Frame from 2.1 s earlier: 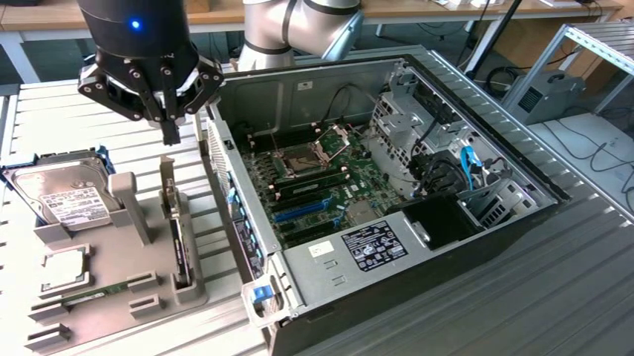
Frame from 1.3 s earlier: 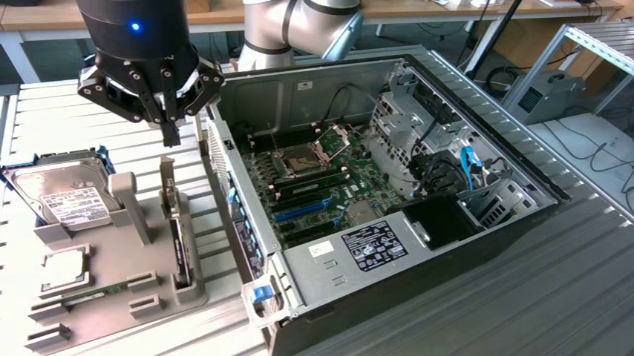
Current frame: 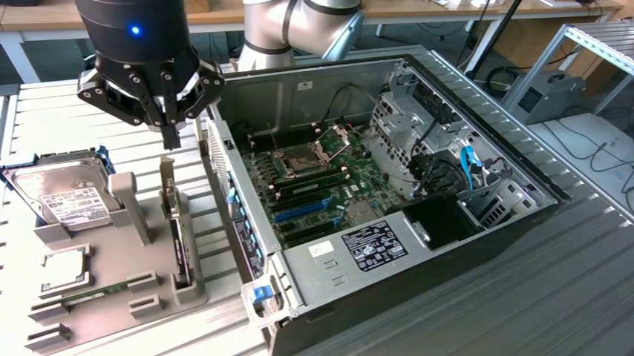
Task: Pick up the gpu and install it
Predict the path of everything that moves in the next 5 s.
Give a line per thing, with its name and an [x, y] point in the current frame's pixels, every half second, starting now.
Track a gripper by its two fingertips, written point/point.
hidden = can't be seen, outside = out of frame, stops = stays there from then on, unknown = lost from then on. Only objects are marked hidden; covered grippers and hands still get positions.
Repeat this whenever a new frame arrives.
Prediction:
gripper: [174, 143]/[173, 144] [174, 144]/[173, 144] [174, 145]/[174, 145] [174, 146]/[174, 146] [174, 147]/[174, 147] [174, 149]/[174, 149] [174, 150]/[174, 150] [175, 150]/[174, 150] [175, 151]/[174, 151] [176, 156]/[175, 156] [179, 166]/[178, 166]

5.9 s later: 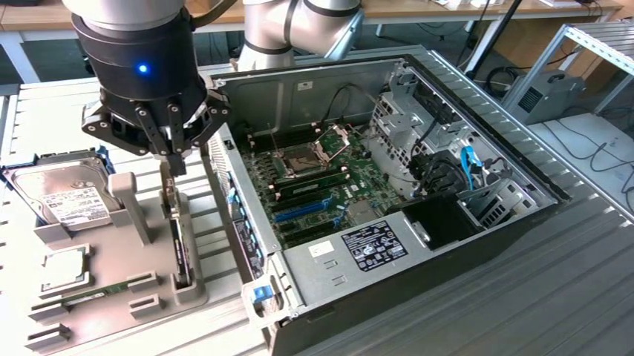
gripper: [180, 170]/[179, 170] [180, 172]/[180, 172] [181, 174]/[180, 174] [182, 177]/[181, 177] [182, 180]/[182, 180] [183, 182]/[183, 182] [184, 184]/[183, 184] [184, 185]/[183, 185] [184, 185]/[183, 185] [184, 185]/[183, 185] [195, 182]/[172, 187]

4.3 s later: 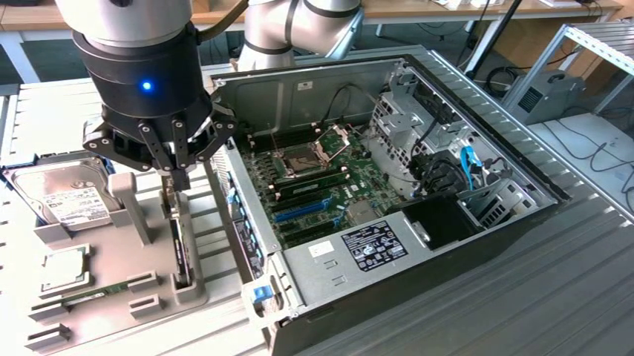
gripper: [184, 185]/[183, 185] [190, 184]/[177, 186] [199, 181]/[168, 188] [199, 181]/[168, 188] [198, 182]/[166, 188] [195, 183]/[163, 189] [193, 184]/[162, 190] stops

